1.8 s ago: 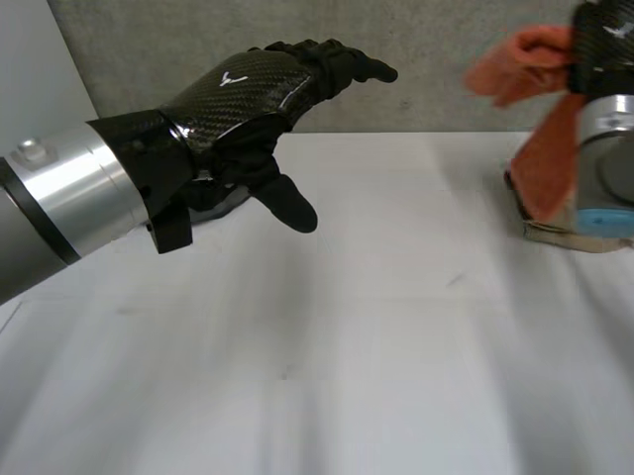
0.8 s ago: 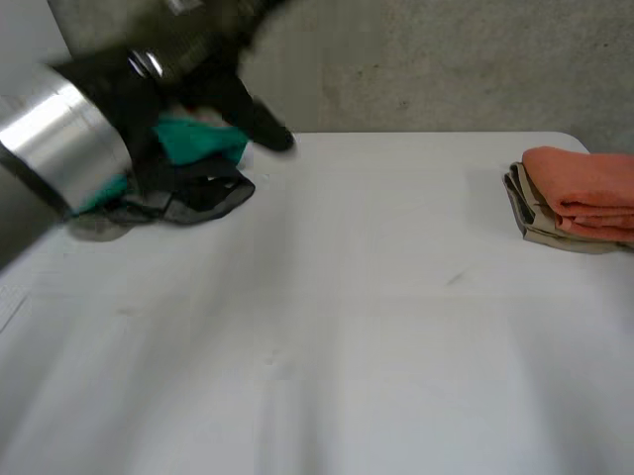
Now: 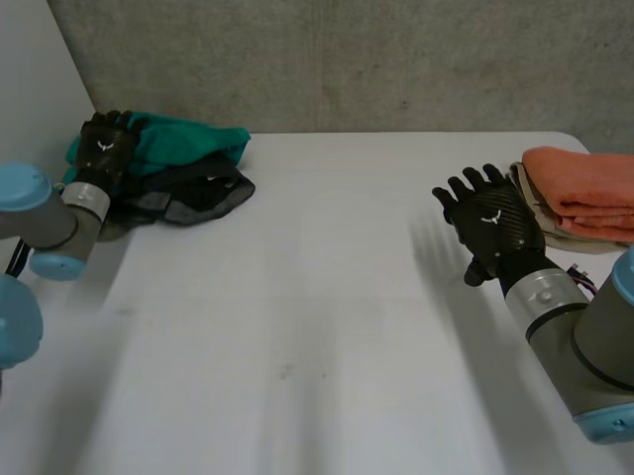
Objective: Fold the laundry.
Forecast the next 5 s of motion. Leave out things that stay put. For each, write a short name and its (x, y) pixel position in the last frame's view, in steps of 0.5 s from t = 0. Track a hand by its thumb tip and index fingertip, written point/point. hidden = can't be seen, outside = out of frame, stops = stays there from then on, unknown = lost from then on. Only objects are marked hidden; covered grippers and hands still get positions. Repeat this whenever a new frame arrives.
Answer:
green towel: (151, 156) (158, 137) (248, 71) (333, 218) (378, 272) (422, 274) (427, 280) (377, 300) (354, 311) (359, 310) (388, 279)
dark navy shorts: (168, 188) (164, 182) (144, 124) (239, 237) (277, 283) (276, 281) (189, 244) (133, 220) stops
left robot hand: (137, 170)/(144, 121) (111, 153)/(114, 125) (163, 0)/(178, 0) (183, 200)/(218, 122) (218, 307)/(253, 225) (255, 271)/(272, 226) (158, 165)/(169, 118) (148, 184)/(165, 98) (195, 265)/(217, 162) (204, 328)/(229, 228) (245, 355)/(273, 261)
right robot hand: (471, 281)/(436, 191) (474, 284)/(440, 194) (488, 272)/(457, 179) (421, 302)/(384, 208) (412, 265)/(390, 204) (480, 238)/(467, 202) (491, 258)/(470, 219) (394, 310)/(353, 235) (357, 322)/(311, 243) (381, 298)/(346, 247) (415, 226)/(386, 191)

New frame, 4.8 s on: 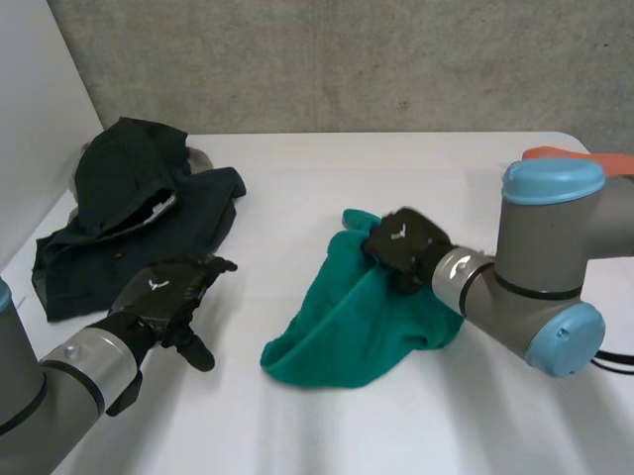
green towel: (362, 309) (428, 236) (420, 257) (431, 237) (446, 230) (373, 264) (354, 142) (341, 149) (337, 212) (334, 252) (335, 252)
left robot hand: (209, 366)/(236, 267) (298, 339)/(330, 252) (322, 330)/(343, 246) (294, 419)/(324, 332) (330, 347)/(339, 317) (205, 239)/(215, 214) (181, 94)/(189, 65) (197, 181)/(202, 144) (189, 268)/(199, 220) (182, 326)/(197, 278) (173, 321)/(184, 290)
right robot hand: (396, 284)/(367, 249) (444, 139)/(416, 104) (474, 146)/(454, 117) (464, 124)/(446, 94) (490, 121)/(475, 89) (515, 216)/(490, 182) (520, 69)/(512, 32) (502, 148)/(489, 118) (510, 246)/(494, 216) (511, 308)/(494, 277) (518, 320)/(496, 287)

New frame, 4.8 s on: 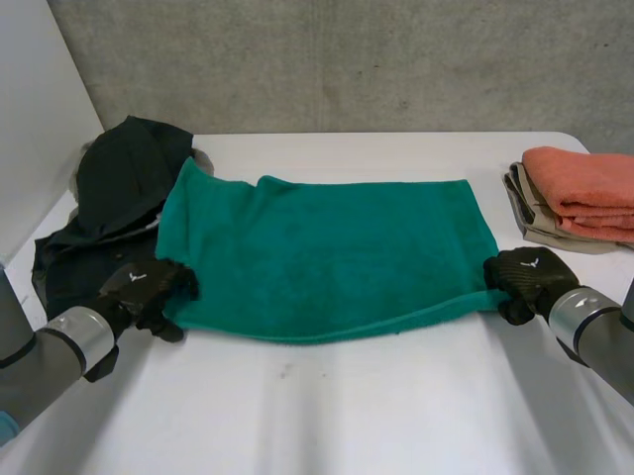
green towel: (332, 255) (345, 283) (353, 311) (349, 281) (350, 282) (351, 283) (352, 284) (364, 287) (398, 304) (344, 308) (331, 314)
left robot hand: (179, 336)/(194, 296) (166, 349)/(184, 319) (181, 339)/(210, 306) (212, 242)/(234, 207) (202, 242)/(232, 192) (191, 242)/(230, 176) (197, 264)/(240, 186) (216, 308)/(254, 221) (199, 301)/(228, 207) (231, 312)/(271, 220) (245, 325)/(274, 237)
right robot hand: (505, 312)/(489, 282) (542, 345)/(507, 307) (544, 324)/(508, 287) (508, 248)/(493, 211) (514, 255)/(493, 200) (521, 262)/(494, 188) (534, 281)/(508, 212) (552, 296)/(534, 260) (499, 250)/(482, 213) (301, 305)/(280, 260) (317, 320)/(295, 264)

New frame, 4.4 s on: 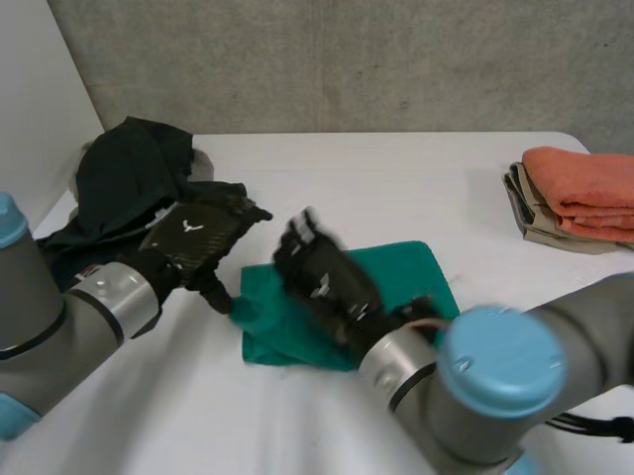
green towel: (347, 307) (334, 313) (321, 319) (308, 325) (307, 319) (305, 314) (304, 309) (307, 257) (535, 54) (592, 169) (592, 169)
left robot hand: (229, 310)/(270, 217) (242, 322)/(274, 234) (255, 335)/(277, 250) (268, 347)/(280, 267) (282, 337)/(325, 250) (296, 327)/(369, 232) (309, 317)/(413, 215) (301, 297)/(384, 172) (312, 224)/(388, 73) (330, 271)/(404, 142) (330, 260)/(406, 123)
right robot hand: (297, 302)/(277, 259) (314, 317)/(292, 263) (330, 332)/(306, 267) (347, 346)/(321, 270) (329, 338)/(306, 274) (310, 330)/(291, 278) (292, 322)/(275, 282) (307, 282)/(289, 237) (545, 84)/(543, 35) (619, 196)/(607, 154) outside

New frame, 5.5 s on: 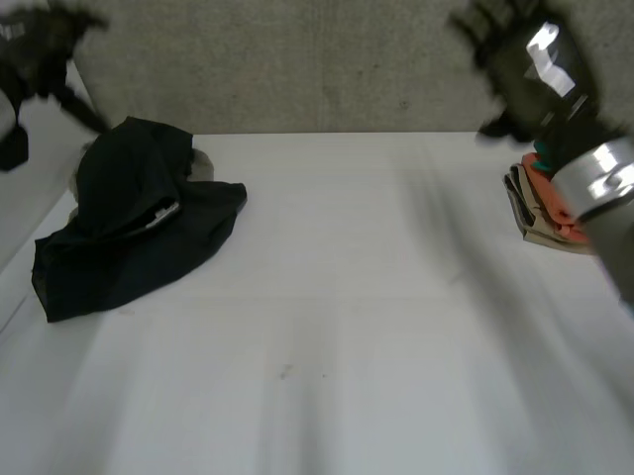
dark navy shorts: (134, 220) (136, 219) (286, 264) (340, 287) (330, 295) (319, 303) (329, 259) (328, 254) (329, 273) (318, 251) (306, 221)
left robot hand: (105, 130)/(107, 23) (124, 198)/(131, 161) (327, 251)/(352, 193) (388, 271)/(417, 212) (355, 268)/(377, 223) (322, 266)/(337, 233) (298, 241)/(312, 200) (262, 239)/(284, 161) (220, 278)/(254, 194) (188, 276)/(217, 219) (175, 213)/(191, 175)
right robot hand: (481, 133)/(452, 19) (466, 292)/(434, 204) (496, 276)/(477, 185) (475, 263)/(458, 182) (419, 251)/(398, 188) (363, 240)/(337, 195) (411, 162)/(395, 128) (431, 138)/(419, 65) (405, 270)/(392, 177) (406, 314)/(390, 244) (451, 175)/(432, 139)

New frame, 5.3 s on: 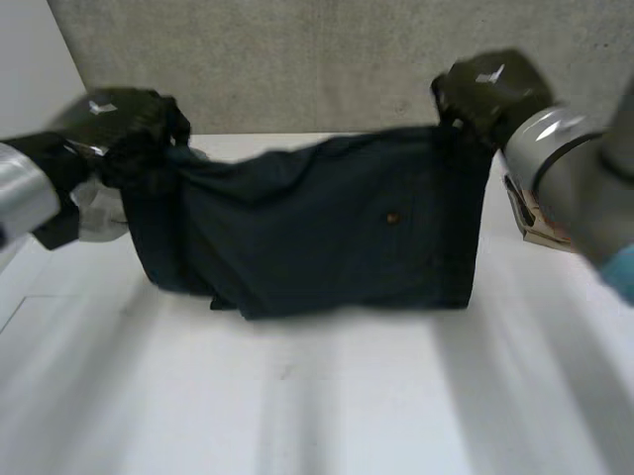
dark navy shorts: (312, 226) (327, 59) (297, 228) (302, 334) (277, 265) (312, 267) (348, 268) (352, 274) (328, 283) stops
left robot hand: (166, 183)/(184, 143) (79, 0)/(89, 0) (206, 302)/(224, 259) (186, 374)/(218, 332) (220, 204)/(233, 153) (221, 223)/(242, 151) (222, 242)/(250, 150) (238, 239)/(270, 132) (269, 260)/(292, 166) (292, 317)/(318, 237) (316, 299)/(380, 196)
right robot hand: (458, 134)/(440, 109) (446, 0)/(441, 0) (431, 247)/(404, 213) (446, 368)/(409, 332) (367, 203)/(357, 132) (386, 216)/(373, 157) (405, 230)/(389, 183) (394, 237)/(374, 173) (376, 262)/(355, 173) (387, 303)/(369, 235) (356, 302)/(339, 247)

